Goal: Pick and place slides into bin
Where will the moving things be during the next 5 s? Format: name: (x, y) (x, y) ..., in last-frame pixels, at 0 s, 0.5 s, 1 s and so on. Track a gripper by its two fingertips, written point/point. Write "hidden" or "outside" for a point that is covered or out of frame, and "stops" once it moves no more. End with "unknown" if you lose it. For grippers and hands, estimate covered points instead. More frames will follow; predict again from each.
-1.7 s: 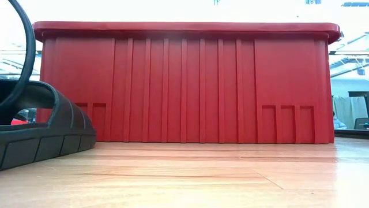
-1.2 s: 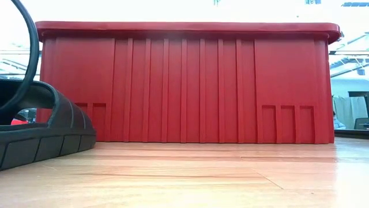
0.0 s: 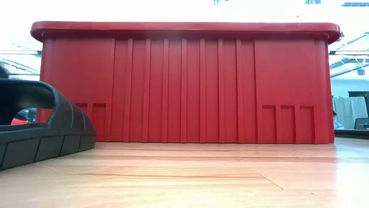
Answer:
black slide sandal: hidden hidden hidden (136, 2) (153, 10) hidden hidden hidden hidden hidden hidden
left gripper: outside outside outside outside outside (166, 54)/(162, 55) (167, 70)/(163, 71) (168, 83)/(164, 85) (168, 90)/(164, 91) (168, 97)/(164, 98) (168, 102)/(164, 103)
right gripper: outside outside outside outside (223, 5)/(225, 7) (221, 14)/(224, 16) (220, 17)/(223, 19) (220, 20)/(222, 21) stops

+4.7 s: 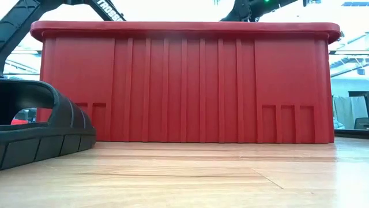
left gripper: (168, 101)/(164, 102) (168, 102)/(164, 103) (168, 102)/(164, 103) (170, 102)/(162, 103) (172, 100)/(159, 101) (173, 95)/(158, 96) (173, 87)/(158, 88) (173, 83)/(158, 84) (173, 72)/(158, 73) (167, 58)/(152, 57) (157, 40)/(143, 35)
right gripper: (219, 22)/(221, 24) (219, 22)/(221, 24) (219, 23)/(221, 24) (219, 23)/(221, 24) (219, 23)/(221, 24) (217, 26)/(219, 28) (216, 30)/(218, 32) (215, 31)/(217, 33) (215, 31)/(217, 33) (212, 25)/(214, 27) outside

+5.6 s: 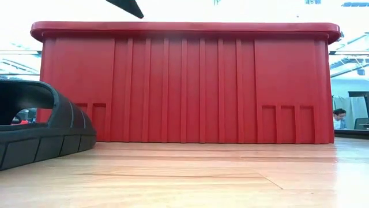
left gripper: (142, 17)/(128, 5) outside outside (36, 29)/(3, 23) (41, 45)/(7, 49) (48, 71)/(14, 92) (55, 88)/(23, 113) (62, 99)/(32, 119) (64, 100)/(42, 114) (64, 93)/(53, 102) (61, 90)/(52, 97)

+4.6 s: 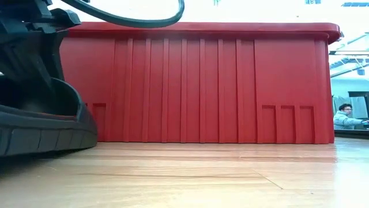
black slide sandal: (42, 120) (42, 125) (45, 84) (68, 45) (124, 12) (149, 3) (164, 7) (171, 13) hidden hidden hidden
left gripper: (63, 91)/(55, 99) (60, 90)/(51, 96) (78, 74)/(68, 80) (90, 32)/(81, 35) outside outside outside (164, 24)/(160, 24) (161, 49)/(156, 50) (161, 64)/(156, 66) (163, 72)/(157, 73)
right gripper: outside outside outside outside outside outside outside (219, 6)/(223, 10) (220, 15)/(223, 19) (219, 28)/(221, 31) (218, 31)/(221, 34)

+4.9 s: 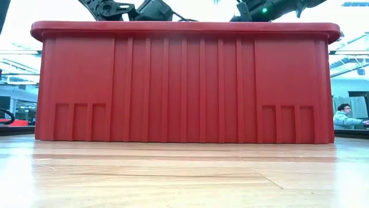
left gripper: (163, 72)/(157, 73) (166, 72)/(156, 73) (169, 72)/(154, 73) (167, 66)/(151, 67) (163, 53)/(148, 52) (161, 34)/(147, 30) outside outside outside outside outside
right gripper: (219, 31)/(221, 34) (218, 29)/(220, 32) (218, 28)/(220, 31) (218, 28)/(220, 31) (217, 25)/(219, 29) (219, 16)/(219, 19) (241, 14)/(239, 11) (243, 10)/(239, 9) outside outside outside

